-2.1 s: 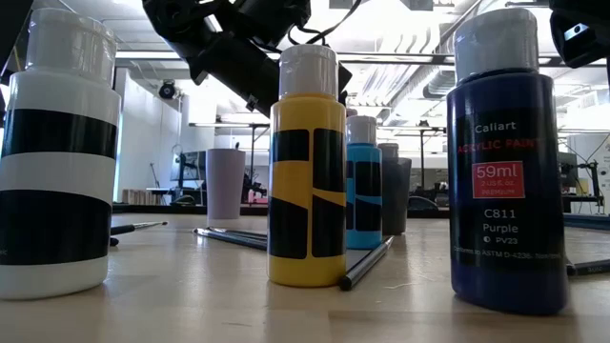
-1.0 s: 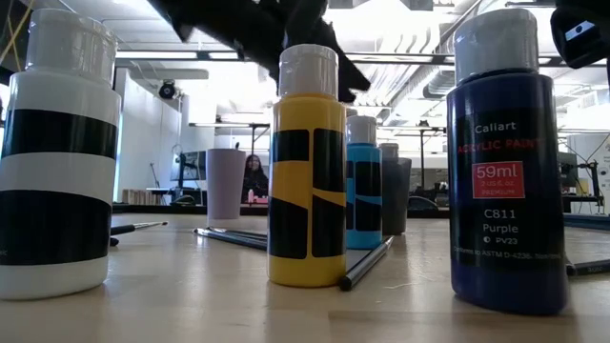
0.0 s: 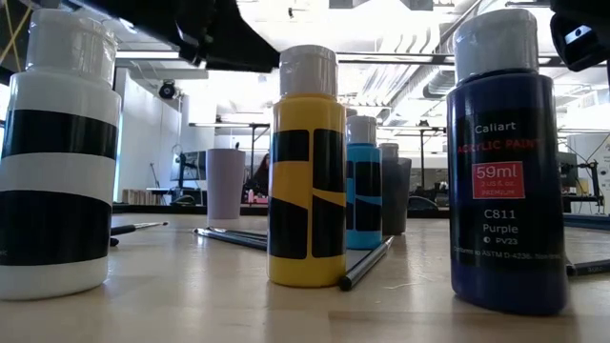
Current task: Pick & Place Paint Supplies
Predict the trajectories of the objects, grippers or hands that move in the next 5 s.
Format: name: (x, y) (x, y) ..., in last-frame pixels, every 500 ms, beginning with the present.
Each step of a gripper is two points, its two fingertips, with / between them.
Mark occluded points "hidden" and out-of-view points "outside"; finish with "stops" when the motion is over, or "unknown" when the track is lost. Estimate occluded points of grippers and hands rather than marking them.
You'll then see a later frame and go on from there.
robot's left gripper: (273, 65)/(284, 60) (240, 46)/(230, 29) (190, 78)/(139, 51) (138, 91)/(50, 58) (159, 83)/(82, 59) (174, 96)/(112, 78) (176, 97)/(115, 78) (175, 100)/(117, 73) (158, 91)/(84, 63) (124, 67)/(18, 40) (126, 75)/(8, 47)
robot's right gripper: outside outside outside outside/(551, 1) outside/(540, 7) stops

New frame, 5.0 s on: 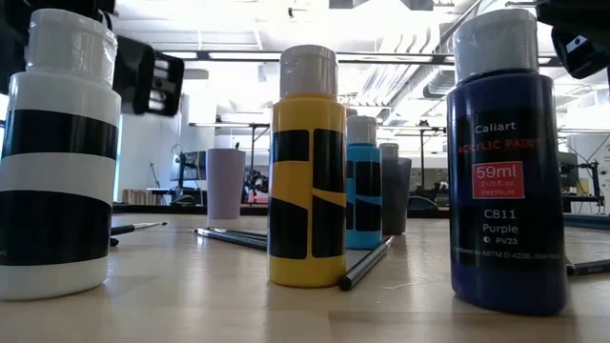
white paint bottle with black stripes: (59, 157) (59, 157) (59, 157) (59, 157) (59, 157) (59, 157) (59, 157) (59, 157) (62, 157) (62, 154) (83, 144)
robot's left gripper: (126, 75)/(8, 47) (147, 100)/(19, 67) (135, 100)/outside (141, 74)/(1, 30) (146, 78)/outside (136, 79)/outside (138, 81)/outside (139, 81)/outside (106, 71)/(10, 40) (106, 72)/(11, 39) (122, 55)/(34, 19)

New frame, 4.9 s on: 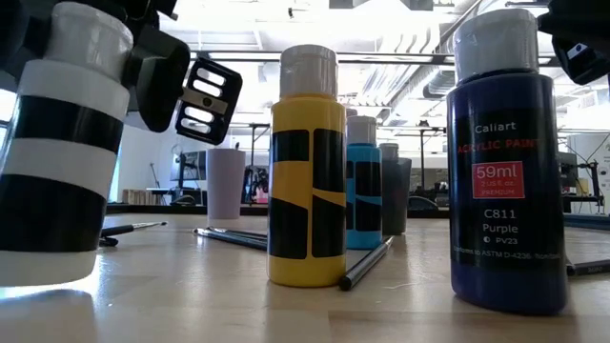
white paint bottle with black stripes: (64, 148) (160, 128) (236, 107) hidden hidden hidden hidden hidden hidden hidden hidden
robot's left gripper: (116, 62)/(26, 28) (204, 73)/(159, 50) (263, 79)/(249, 67) (300, 74)/(301, 66) (312, 80)/(317, 73) (321, 111)/(329, 105) (319, 141)/(328, 136) (322, 141)/(331, 136) (318, 136)/(328, 131) (320, 144)/(330, 139) (335, 149)/(346, 147)
robot's right gripper: (552, 7)/(541, 19) (552, 7)/(541, 19) (558, 6)/(546, 18) (557, 11)/(545, 22) (557, 15)/(545, 26) (557, 16)/(545, 27) (557, 17)/(545, 28) (557, 20)/(545, 30) (552, 23)/(541, 33) stops

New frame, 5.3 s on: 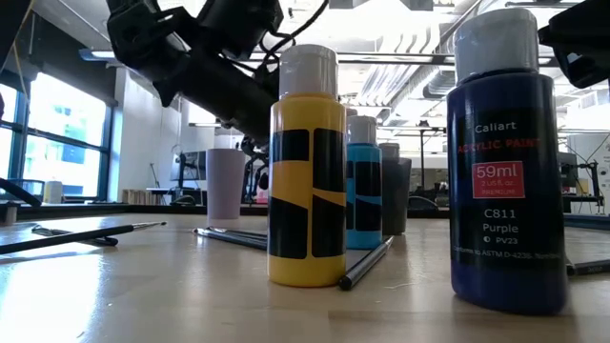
robot's left gripper: (329, 157)/(341, 156) (330, 160)/(342, 158) (329, 161)/(342, 160) (326, 161)/(345, 160) (323, 161)/(349, 160) (324, 159)/(349, 158) (312, 132)/(336, 133) (293, 120)/(314, 123) (252, 105)/(263, 91) (234, 96)/(197, 68) (235, 106)/(200, 81)

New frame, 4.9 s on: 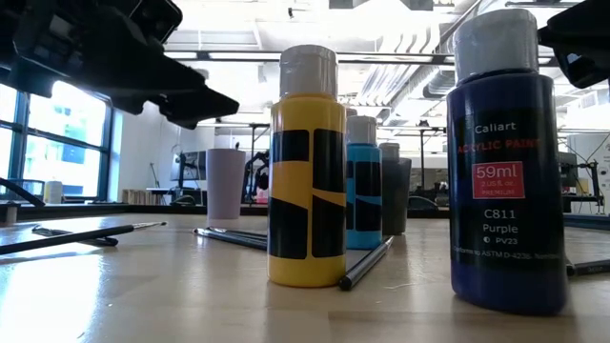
robot's left gripper: (235, 106)/(200, 82) (235, 106)/(201, 82) (235, 106)/(200, 81) (211, 86)/(144, 52) (206, 81)/(129, 61) (272, 87)/(189, 59) (332, 121)/(259, 85) (337, 108)/(255, 62) (345, 86)/(265, 39) (344, 86)/(263, 42) (373, 119)/(296, 72)
robot's right gripper: (552, 23)/(540, 33) (544, 25)/(534, 35) (542, 25)/(533, 35) (542, 25)/(533, 35) (542, 26)/(533, 35) (534, 30)/(525, 39) stops

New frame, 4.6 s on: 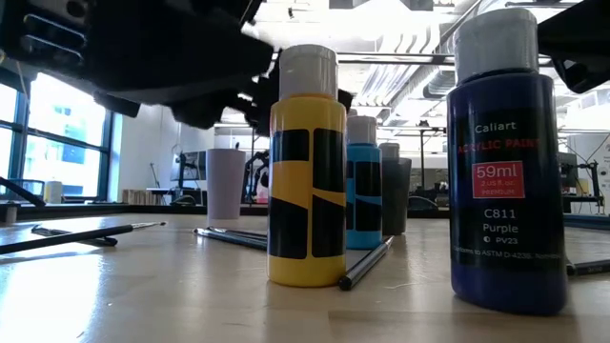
yellow paint bottle with black tape: (307, 168) (307, 168) (316, 169) (326, 170) (316, 171) (275, 167) (254, 150) (269, 124) (284, 98) (299, 116) (313, 145)
robot's left gripper: (345, 98)/(265, 54) (374, 116)/(297, 68) (371, 108)/(307, 69) (367, 106)/(335, 82) (373, 112)/(356, 94) (315, 127)/(298, 118) (268, 107)/(260, 101) (265, 85)/(265, 74) (293, 62)/(296, 51) (332, 87)/(337, 78) (334, 120)/(341, 114)

